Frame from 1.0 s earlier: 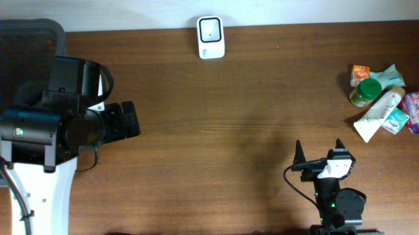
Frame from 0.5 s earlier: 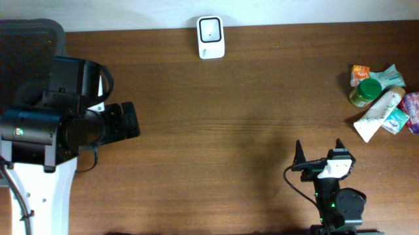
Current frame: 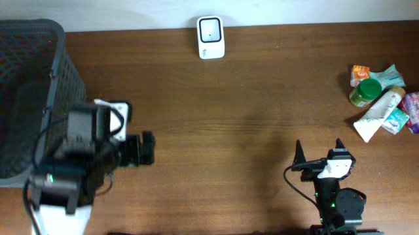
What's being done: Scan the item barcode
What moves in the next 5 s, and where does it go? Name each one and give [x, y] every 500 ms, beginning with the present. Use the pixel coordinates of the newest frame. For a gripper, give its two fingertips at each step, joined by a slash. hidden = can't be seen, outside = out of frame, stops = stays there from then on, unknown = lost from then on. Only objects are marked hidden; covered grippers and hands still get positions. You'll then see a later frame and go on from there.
robot's left gripper: [114, 143]/[152, 141] [120, 168]/[157, 177] [119, 160]/[154, 164] [111, 144]/[147, 147] [110, 149]/[143, 148] [113, 148]/[147, 149] [109, 149]/[144, 148] stops

